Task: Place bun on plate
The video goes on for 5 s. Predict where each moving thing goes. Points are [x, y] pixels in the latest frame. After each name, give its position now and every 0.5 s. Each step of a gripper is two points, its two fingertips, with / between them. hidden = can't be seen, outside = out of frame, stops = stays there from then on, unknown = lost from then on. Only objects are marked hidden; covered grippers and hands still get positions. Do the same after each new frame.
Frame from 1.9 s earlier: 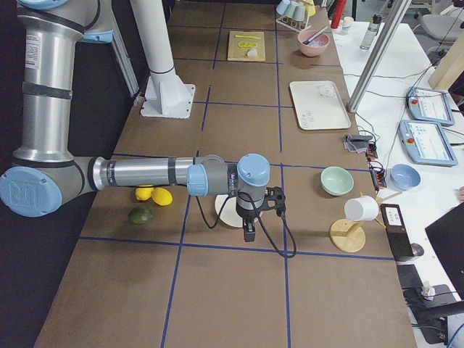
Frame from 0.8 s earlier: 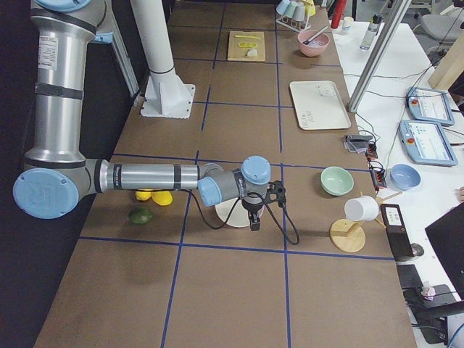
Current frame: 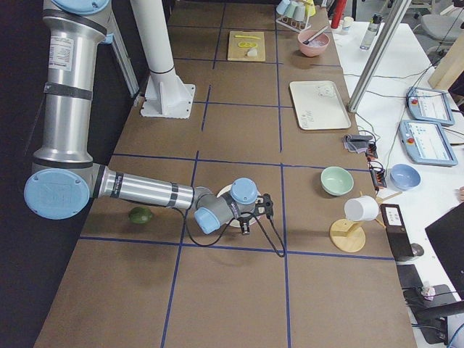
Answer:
round cream plate: [239, 206] [241, 195] [243, 183] [251, 149] [252, 114] [253, 98] stops
left gripper: [246, 234]/[245, 230] [247, 223]/[247, 219] [249, 211]/[249, 207] [256, 174]/[255, 171] [257, 135]/[257, 132] [257, 118]/[257, 115] [257, 118]/[257, 115] [258, 121]/[258, 117] [263, 160]/[263, 156] [269, 198]/[268, 194] [275, 237]/[273, 232]

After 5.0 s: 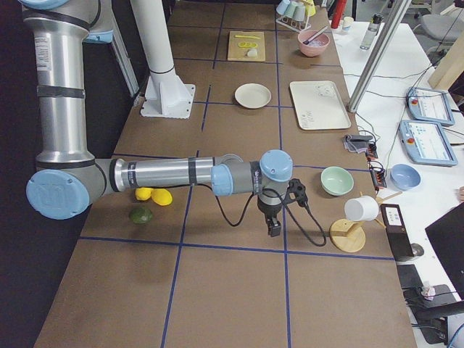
small white bun: [252, 53] [252, 53] [252, 53] [252, 53] [252, 53] [252, 53] [252, 62] [250, 83] [249, 99] stops
left gripper: [275, 236]/[273, 232] [262, 249]/[261, 245] [253, 258]/[252, 253] stops
right gripper: outside outside [259, 24]/[259, 21] [254, 45]/[254, 41] [249, 55]/[249, 51] [250, 55]/[250, 52] [250, 65]/[250, 61] [249, 86]/[249, 82] [248, 102]/[248, 97] [251, 102]/[250, 97] [253, 80]/[253, 76]

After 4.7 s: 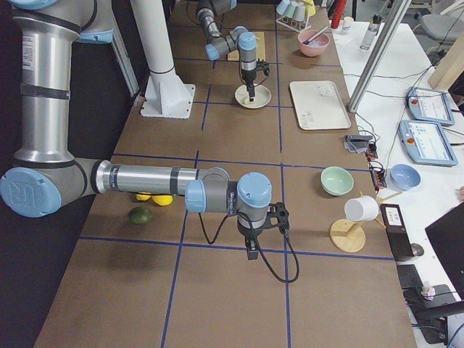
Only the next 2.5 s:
right gripper: [252, 102]/[251, 97] [254, 64]/[254, 61] [256, 39]/[256, 36] outside outside outside

